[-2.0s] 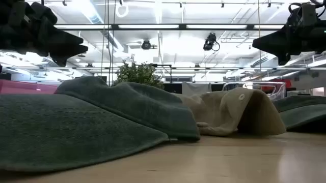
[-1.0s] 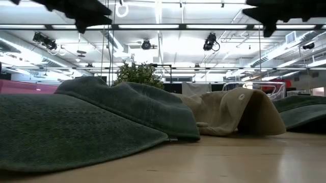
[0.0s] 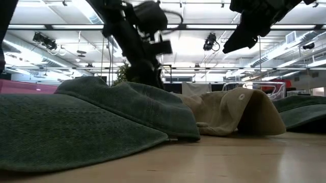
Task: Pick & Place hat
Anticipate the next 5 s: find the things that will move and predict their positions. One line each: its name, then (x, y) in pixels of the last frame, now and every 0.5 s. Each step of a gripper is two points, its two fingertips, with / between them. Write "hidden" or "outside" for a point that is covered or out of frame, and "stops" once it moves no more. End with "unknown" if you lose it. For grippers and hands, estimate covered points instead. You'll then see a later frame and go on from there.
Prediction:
green cap: (88, 122) (88, 122) (88, 122) (88, 122) (88, 122) (88, 122) (88, 122) (88, 122) (77, 97) (63, 66) (47, 58)
tan cap: (223, 112) (223, 112) (223, 112) (223, 112) (223, 112) (223, 112) (223, 112) (223, 112) (221, 112) (218, 112) (216, 112)
robot's left gripper: (163, 96)/(161, 99) (157, 110)/(156, 111) (164, 58)/(164, 58) (105, 37)/(105, 37) (69, 87)/(69, 87) (64, 91)/(64, 92) (111, 45)/(104, 38) (88, 78)/(63, 68) (77, 101)/(63, 98) outside (23, 49)/(23, 49)
robot's right gripper: (224, 47)/(223, 52) (222, 46)/(222, 51) (223, 47)/(223, 52) (227, 54)/(227, 58) (227, 67)/(226, 70) (223, 68)/(223, 71) (217, 73)/(217, 76) (216, 81)/(216, 84) stops

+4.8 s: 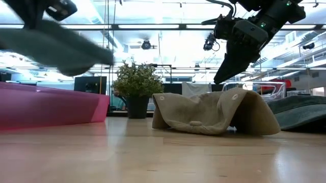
green cap: (55, 48) (39, 66) (41, 61) (44, 70) (55, 87) stops
green cap: (302, 113) (302, 113) (302, 113) (302, 113) (302, 113) (302, 113) (302, 113) (302, 113) (302, 113) (302, 114) (291, 96)
pink plastic bin: (51, 106) (50, 103) (50, 100) (51, 106) stops
robot's left gripper: (35, 32)/(35, 32) (15, 52)/(15, 52) (30, 43)/(30, 43) (23, 60)/(23, 60) (33, 79)/(31, 79) (49, 78)/(37, 78) (98, 35)/(94, 33) (105, 29)/(103, 26) (115, 24)/(114, 19) (124, 40)/(125, 38) (120, 32)/(119, 28)
robot's right gripper: (215, 80)/(215, 83) (215, 80)/(215, 83) (216, 81)/(216, 83) (217, 82)/(217, 84) (217, 82)/(217, 84) (215, 80)/(215, 83) (210, 77)/(210, 79) (234, 49)/(232, 53) (288, 76)/(282, 78) (308, 103)/(301, 101) (312, 117)/(311, 117)

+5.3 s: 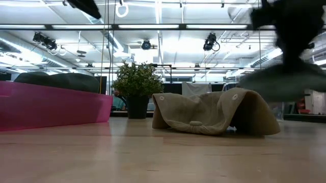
green cap: (283, 82) (182, 15) (139, 50) (130, 57) (116, 48) (91, 33) (39, 45) (46, 67) (52, 78) stops
robot's left gripper: (100, 18)/(97, 12) (96, 1)/outside outside (131, 33)/(124, 34) (126, 47)/(125, 48) (89, 24)/(89, 24) (16, 9)/(15, 9) (17, 59)/(17, 59) (26, 81)/(13, 82) (68, 24)/(60, 18) (84, 48)/(83, 45)
robot's right gripper: (283, 73)/(282, 73) outside (129, 40)/(129, 40) (134, 43)/(134, 43) (135, 44)/(135, 44) (151, 46)/(150, 45) (158, 44)/(156, 41) (158, 44)/(155, 41) (157, 45)/(155, 42) (162, 44)/(159, 43) (198, 52)/(194, 51)

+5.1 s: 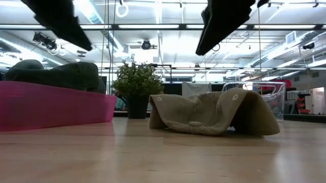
tan cap: (214, 113) (214, 113) (207, 114) (195, 113) (202, 103) (219, 89) (236, 75) (238, 86) (238, 99) (240, 102) (241, 102)
robot's left gripper: (92, 49)/(91, 45) (112, 42)/(112, 38) (112, 42)/(112, 38) (112, 42)/(111, 39) (111, 42)/(111, 39) (111, 43)/(111, 39) (109, 49)/(109, 47) (111, 47)/(111, 44) stops
robot's right gripper: (201, 54)/(198, 54) (203, 67)/(206, 70) (206, 105)/(211, 104) (204, 108)/(205, 108) (186, 53)/(186, 53) (211, 30)/(211, 30) (233, 50)/(233, 50) (234, 83)/(234, 83) (241, 87)/(240, 84) (209, 76)/(209, 74) (214, 85)/(215, 84)

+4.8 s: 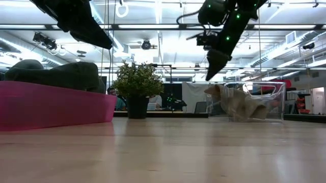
tan cap: (240, 102) (242, 103) (248, 104) (248, 108) stops
tan cap: hidden hidden hidden hidden hidden hidden hidden hidden hidden (243, 59) (245, 88)
robot's right gripper: (207, 81)/(208, 79) (217, 87)/(218, 85) (233, 89)/(233, 89) (234, 75)/(234, 74) (301, 29)/(292, 43) outside outside outside (259, 18)/(259, 18) (235, 46)/(235, 46) (236, 76)/(236, 76)

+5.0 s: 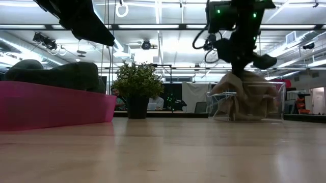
tan cap: (245, 88) (247, 96) (247, 96) (247, 96) (247, 96) (248, 96) (252, 96) stops
robot's left gripper: (113, 44)/(113, 40) (113, 44)/(113, 40) (113, 44)/(114, 40) (113, 44)/(114, 39) (113, 44)/(114, 39) (113, 44)/(113, 40) (113, 44)/(113, 40) (113, 44)/(113, 40) (109, 29)/(106, 18) (34, 20)/outside outside
robot's right gripper: (236, 76)/(236, 76) (239, 83)/(238, 83) (239, 76)/(236, 72) (224, 81)/(230, 79) (222, 81)/(229, 81) (230, 78)/(238, 76) (233, 83)/(240, 82) (248, 83)/(249, 83) (244, 88)/(248, 86) (223, 68)/(229, 67) (181, 24)/(186, 29)

